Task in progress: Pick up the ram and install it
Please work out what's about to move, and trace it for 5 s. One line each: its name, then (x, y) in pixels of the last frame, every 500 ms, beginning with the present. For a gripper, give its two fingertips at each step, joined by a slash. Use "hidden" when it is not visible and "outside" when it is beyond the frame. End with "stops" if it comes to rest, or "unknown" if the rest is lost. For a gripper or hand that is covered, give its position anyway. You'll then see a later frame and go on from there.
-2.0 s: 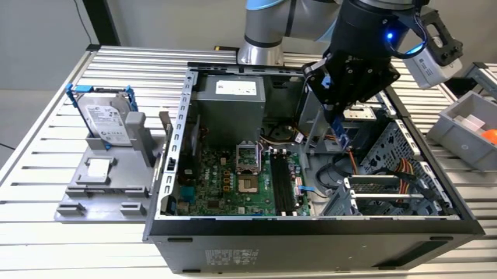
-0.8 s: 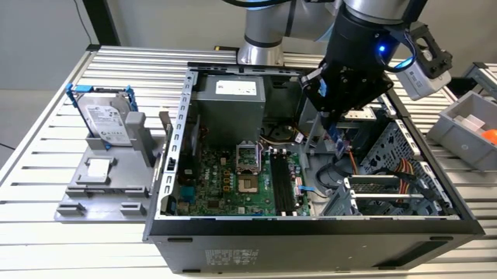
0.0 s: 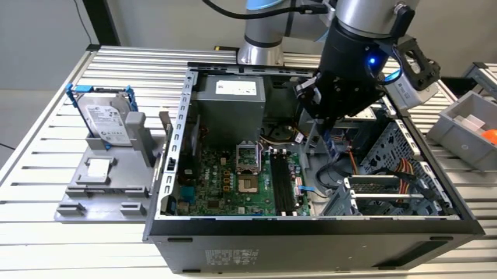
RAM stick: (329, 144) (326, 147) (323, 151) (319, 154) (314, 158) (313, 159) (311, 162) (309, 165) (307, 168) (305, 171) (303, 175)
gripper: (323, 130)/(323, 130) (321, 134)/(321, 134) (319, 137)/(319, 137) (316, 141)/(316, 141) (310, 144)/(310, 144) (309, 145)/(309, 145) (308, 148)/(308, 148) (307, 151)/(307, 151) (306, 154)/(306, 154) (305, 158)/(305, 158) (304, 161)/(304, 161)

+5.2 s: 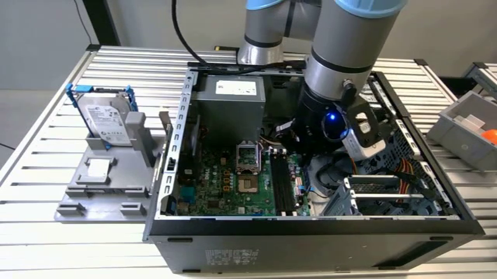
RAM stick: (302, 176) (300, 179) (298, 182) (296, 184) (295, 186) stops
gripper: (303, 163)/(303, 163) (301, 167)/(301, 167) (298, 170)/(298, 170) (297, 173)/(297, 173) (296, 175)/(296, 175) (295, 177)/(295, 177) stops

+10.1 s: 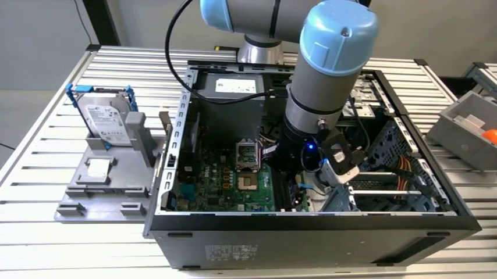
gripper: (289, 178)/(289, 178) (289, 179)/(289, 179) (311, 175)/(269, 176) (313, 171)/(270, 171) (315, 166)/(271, 166) (292, 169)/(292, 169) stops

